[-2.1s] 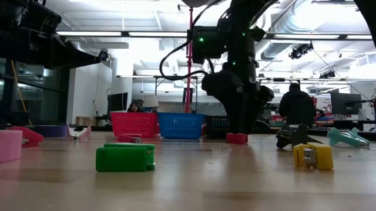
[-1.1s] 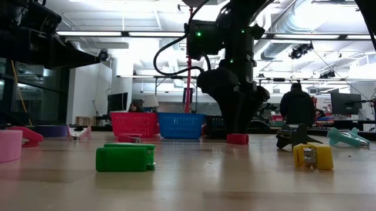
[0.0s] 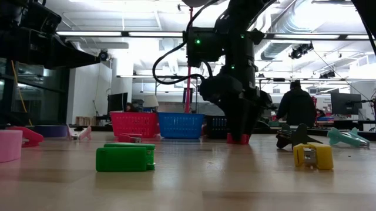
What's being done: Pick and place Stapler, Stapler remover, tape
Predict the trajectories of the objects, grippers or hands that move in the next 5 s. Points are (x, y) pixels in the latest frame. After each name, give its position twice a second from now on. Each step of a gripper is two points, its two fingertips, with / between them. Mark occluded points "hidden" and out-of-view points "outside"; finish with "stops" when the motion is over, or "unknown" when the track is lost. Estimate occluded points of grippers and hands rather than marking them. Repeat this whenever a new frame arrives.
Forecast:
red mini stapler: (238, 139) (213, 115) (197, 101) (192, 106) (190, 110) hidden hidden hidden hidden hidden hidden
robot's right gripper: (238, 141)/(244, 141) (224, 128)/(225, 129) (193, 99)/(195, 100) (187, 107)/(190, 109) (186, 108)/(191, 110) (182, 105)/(193, 110) (177, 90)/(187, 97) (182, 91)/(191, 97) (215, 92)/(232, 99) (241, 85)/(264, 92) (261, 94)/(293, 101)

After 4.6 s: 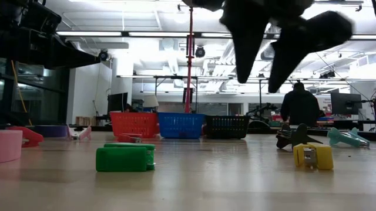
yellow mini stapler: (313, 156) (313, 156) (313, 156) (311, 156) (302, 156) (298, 155) (295, 154) (296, 154) (250, 138) (228, 123) (206, 108)
robot's right gripper: (246, 82)/(270, 90) (269, 102)/(303, 108) (289, 134)/(334, 138) (279, 144)/(325, 148) (281, 171)/(329, 174) (272, 169)/(305, 171) (279, 170)/(299, 171) (302, 171)/(316, 171) (247, 144)/(257, 144) (198, 113)/(203, 115) (190, 107)/(193, 109)

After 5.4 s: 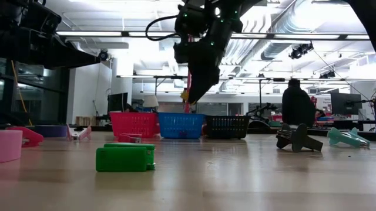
robot's right gripper: (190, 101)/(190, 102) (184, 110)/(184, 110) (183, 116)/(184, 116) (181, 115)/(186, 115) (197, 96)/(208, 100) (253, 90)/(269, 89) (302, 103)/(328, 101) (353, 130)/outside (356, 151)/outside (346, 148)/(374, 144) (340, 146)/(364, 142)

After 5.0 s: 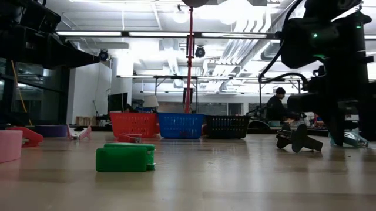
teal staple remover: (348, 138) (324, 123) (299, 108) (275, 93) (226, 45) (207, 23) (199, 13) (191, 4) (190, 2) (189, 1) (184, 2)
robot's left gripper: (98, 61)/(92, 61) (98, 62)/(92, 61) (98, 52)/(92, 49) (104, 20)/(98, 18) outside outside outside outside outside stops
robot's right gripper: (340, 146)/(364, 142) (347, 147)/(357, 145) (325, 137)/(332, 137) (272, 98)/(276, 100) (224, 50)/(226, 52) (203, 26)/(204, 29) (183, 1)/(183, 5) outside/(182, 0) outside stops

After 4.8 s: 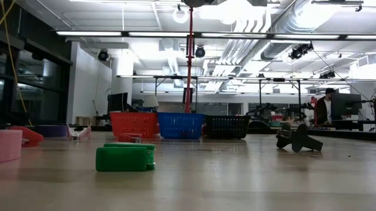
teal staple remover: (188, 1) (179, 4) (163, 25) (146, 72) (143, 100) hidden hidden hidden hidden hidden hidden
robot's left gripper: outside outside (160, 22)/(161, 22) (147, 69)/(148, 69) (144, 104)/(145, 104) (142, 111)/(143, 111) (143, 111)/(143, 110) (154, 102)/(153, 96) (156, 83)/(153, 76) (150, 75)/(144, 67) (147, 76)/(141, 67)
robot's right gripper: outside outside (206, 17)/(209, 24) (222, 37)/(229, 42) (236, 47)/(244, 50) (254, 78)/(261, 78) (271, 97)/(273, 98) (287, 94)/(277, 95) (295, 97)/(281, 100) (307, 122)/(286, 123) (299, 141)/(281, 137)

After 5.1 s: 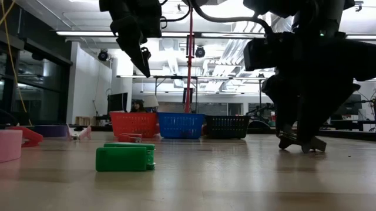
black staple remover: (301, 139) (303, 140) (301, 138) (265, 92) (207, 17) hidden hidden hidden hidden hidden hidden
robot's left gripper: (147, 76)/(141, 67) (147, 76)/(141, 68) (148, 76)/(141, 68) (150, 73)/(142, 64) (175, 31)/(164, 15) outside outside outside outside outside (187, 5)/(186, 1)
robot's right gripper: (301, 141)/(281, 138) (306, 142)/(284, 138) (297, 140)/(290, 139) (231, 91)/(230, 95) outside/(193, 4) outside outside outside outside outside outside

